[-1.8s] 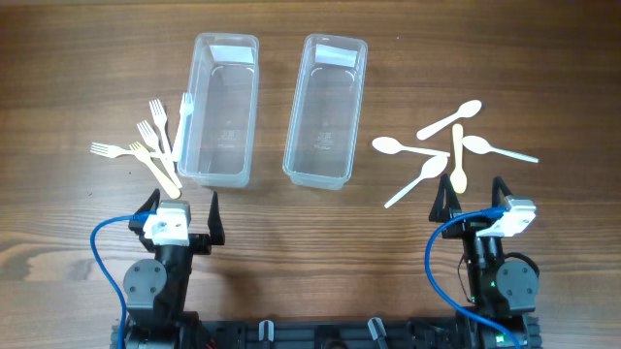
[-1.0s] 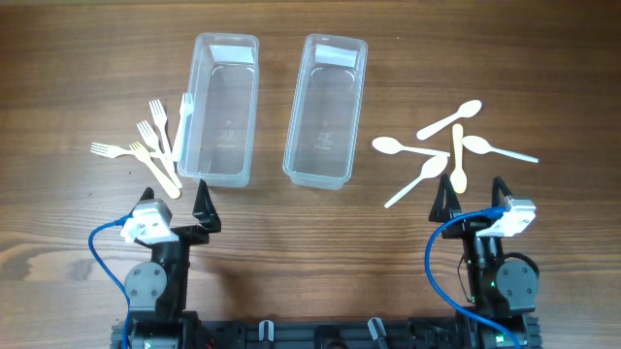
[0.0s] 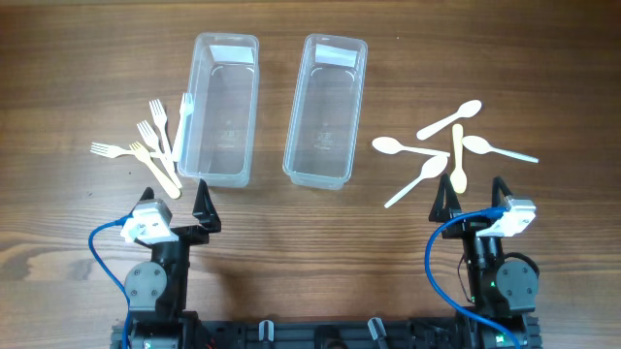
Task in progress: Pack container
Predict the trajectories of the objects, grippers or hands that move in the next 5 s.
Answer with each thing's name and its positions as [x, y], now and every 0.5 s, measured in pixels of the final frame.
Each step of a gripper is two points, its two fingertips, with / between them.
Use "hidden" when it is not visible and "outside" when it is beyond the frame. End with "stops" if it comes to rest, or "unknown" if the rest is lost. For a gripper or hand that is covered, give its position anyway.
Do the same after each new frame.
clear plastic container: [220, 110] [220, 110] [220, 110] [223, 109] [234, 108] [246, 107] [253, 107] stops
bluish-white plastic fork: [181, 127] [181, 127] [181, 127] [181, 127] [181, 127] [181, 127] [181, 127] [181, 127] [180, 125] [196, 72] [246, 86]
left gripper: [149, 187]/[203, 179] [145, 188]/[197, 178] [126, 138]/[171, 127] [127, 111]/[166, 98] [142, 111]/[180, 101] [158, 111]/[194, 103] [167, 114]/[199, 113] [168, 121]/[192, 127] [172, 124]/[186, 127] [193, 73]/[202, 72] [150, 83]/[173, 69]

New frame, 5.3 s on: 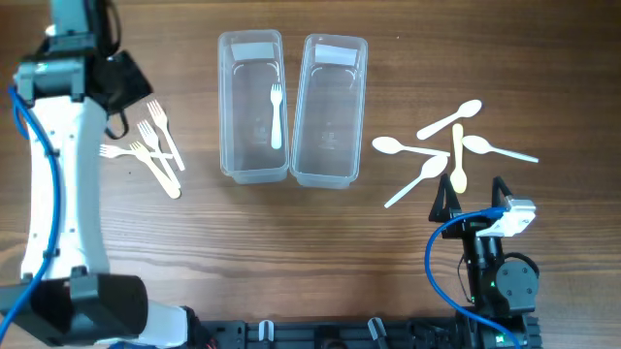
white plastic fork: [166, 131] [166, 131] [166, 131] [168, 130] [173, 88] [208, 57] [256, 104] stops
left gripper: [111, 109]/[144, 85] [146, 120]/[174, 103] [156, 125]/[181, 115] [162, 131]/[180, 124] [168, 89]/[178, 85] [198, 41]/[215, 37] [201, 86]/[230, 78] [149, 146]/[180, 129] [153, 166]/[182, 151] [153, 160]/[172, 152] [161, 156]/[169, 152]

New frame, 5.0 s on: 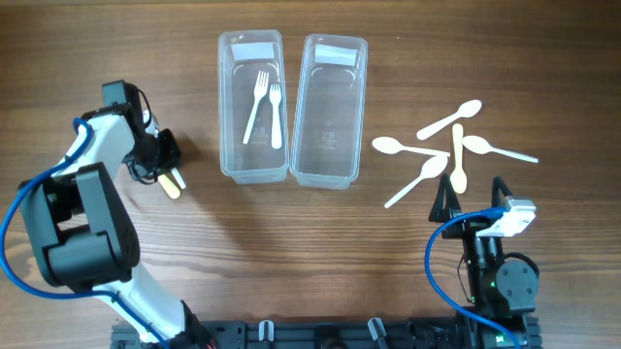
white plastic fork: [164, 152] [145, 53] [189, 71] [234, 89] [270, 103] stops
yellow plastic fork: [155, 170] [155, 170] [155, 170] [155, 170] [155, 170] [156, 169] [157, 166] [162, 167] [162, 163] [166, 161] [176, 153]
white plastic fork: hidden [127, 152] hidden hidden hidden hidden hidden hidden [117, 174] stops
left gripper: [161, 156]/[169, 152] [148, 71]/[157, 66] [149, 112]/[164, 102] [151, 153]/[171, 137] [153, 185]/[175, 167] [156, 178]/[168, 169] [146, 172]/[171, 152] [153, 171]/[169, 159] [153, 170]/[168, 156] [145, 157]/[158, 143] [148, 150]/[153, 142]

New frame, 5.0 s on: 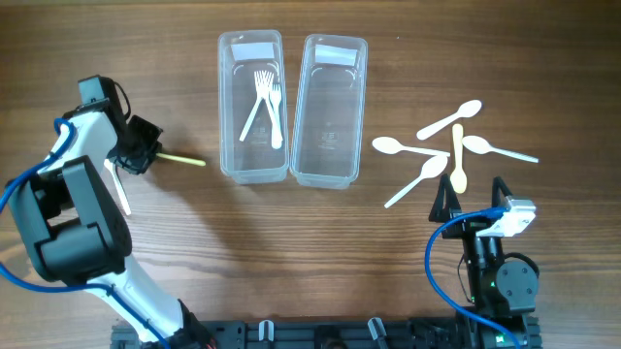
yellow plastic fork: [172, 157] [242, 94] [237, 111] stops
white plastic fork: [114, 174] [114, 174] [114, 174] [114, 175] [133, 102] [184, 63] [232, 91] [244, 99] stops
left gripper: [142, 155]/[146, 146] [235, 84]/[245, 85] [117, 128]/[148, 120] [108, 156]/[127, 149] [129, 107]/[138, 103] [125, 60]/[143, 52] [97, 66]/[127, 51] [90, 69]/[123, 53] stops
right gripper: [445, 174]/[498, 176] [445, 174]/[498, 176] [445, 174]/[498, 176] [445, 174]/[498, 176] [445, 174]/[498, 176] [445, 174]/[498, 176] [445, 174]/[498, 176] [445, 174]/[498, 176] [470, 157]/[518, 168] [436, 110]/[471, 115] [507, 141]/[535, 148]

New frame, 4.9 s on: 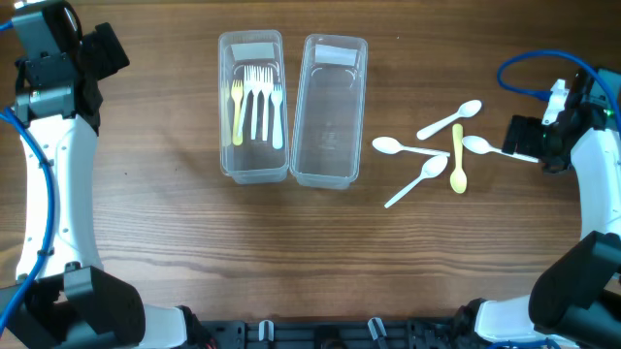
white plastic spoon: [495, 149] [495, 149] [436, 117] [376, 85] [328, 77] [342, 120] stops
right gripper: [507, 139]/[540, 147] [501, 159]/[506, 149] [438, 128]/[444, 123] [375, 98]/[382, 96] [325, 86]/[333, 87] [449, 59]/[478, 82] [454, 122]/[481, 138] [446, 138]/[470, 148] [451, 145]/[468, 151] [458, 148]/[470, 151] [459, 152]/[468, 155]

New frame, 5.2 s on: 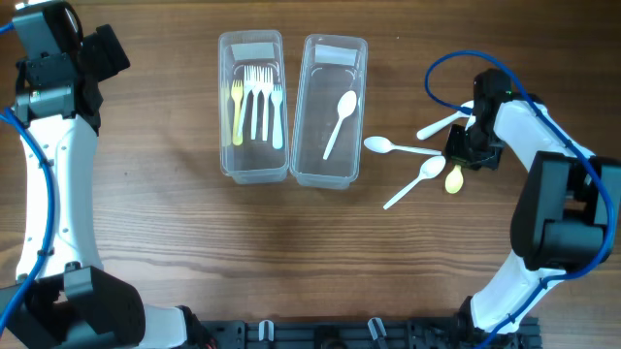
yellow plastic spoon: [460, 162] [431, 57] [384, 84] [346, 109] [316, 129] stops
white plastic spoon: [419, 178] [419, 178] [419, 178] [419, 178] [419, 178] [419, 178] [408, 132] [386, 50] [328, 97] [327, 106] [327, 106]
right gripper: [458, 154]/[467, 157] [426, 66]/[436, 68] [414, 97]/[431, 108] [415, 129]/[440, 150] [414, 158]/[443, 186] [408, 174]/[427, 194] [401, 136]/[410, 141] [379, 64]/[388, 66] [327, 80]/[350, 83] [373, 113]/[398, 118] [408, 138]/[431, 144]

